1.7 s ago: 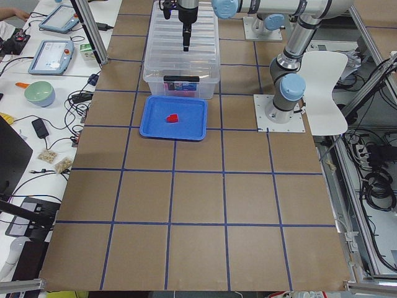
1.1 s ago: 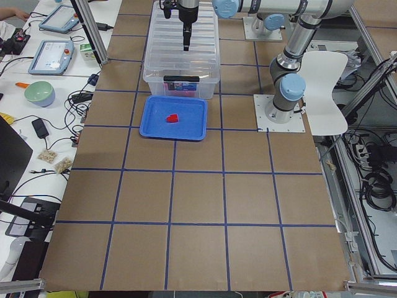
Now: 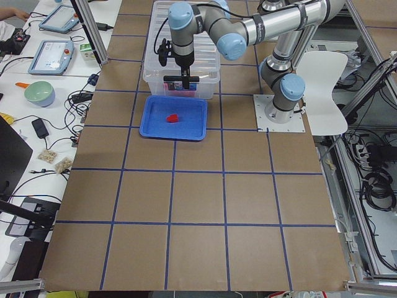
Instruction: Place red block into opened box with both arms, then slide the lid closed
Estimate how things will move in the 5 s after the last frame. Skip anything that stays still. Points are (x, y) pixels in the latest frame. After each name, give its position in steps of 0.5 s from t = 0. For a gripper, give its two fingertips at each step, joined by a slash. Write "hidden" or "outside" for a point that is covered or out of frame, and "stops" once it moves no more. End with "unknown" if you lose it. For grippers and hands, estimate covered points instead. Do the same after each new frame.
red block: (172, 118) (172, 118) (172, 118) (172, 119) (172, 120) (170, 118) (169, 117) (169, 103) (170, 81) (170, 62) (163, 68)
clear ribbed box lid: (182, 37) (182, 37) (182, 37) (182, 37) (182, 37) (183, 32) (183, 27) (183, 22) (184, 18) (184, 15) (184, 15)
robot's left gripper: (187, 88)/(187, 72) (178, 110)/(177, 94) (175, 121)/(172, 106) (173, 121)/(169, 107) (177, 126)/(172, 113) (177, 125)/(173, 116) (174, 122)/(171, 116) (169, 108)/(166, 102) (168, 74)/(167, 69) (173, 66)/(173, 61) (176, 69)/(175, 59)
robot's right gripper: outside outside (182, 0)/outside (182, 6)/outside (181, 6)/outside (180, 5)/outside (180, 2)/outside outside outside stops

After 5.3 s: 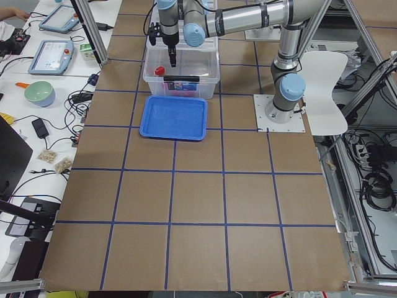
clear ribbed box lid: (184, 15) (184, 15) (184, 15) (184, 15) (184, 15) (184, 15) (184, 15) (184, 15) (184, 18) (184, 21) (184, 25)
robot's left gripper: (174, 67)/(173, 54) (177, 56)/(177, 43) (181, 51)/(182, 38) stops

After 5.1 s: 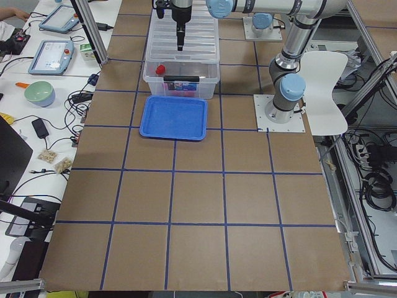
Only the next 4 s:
clear ribbed box lid: (184, 26) (183, 31) (183, 35) (182, 39) stops
robot's right gripper: outside (184, 3)/outside (183, 6)/outside (183, 7)/outside (180, 3)/outside outside outside outside outside

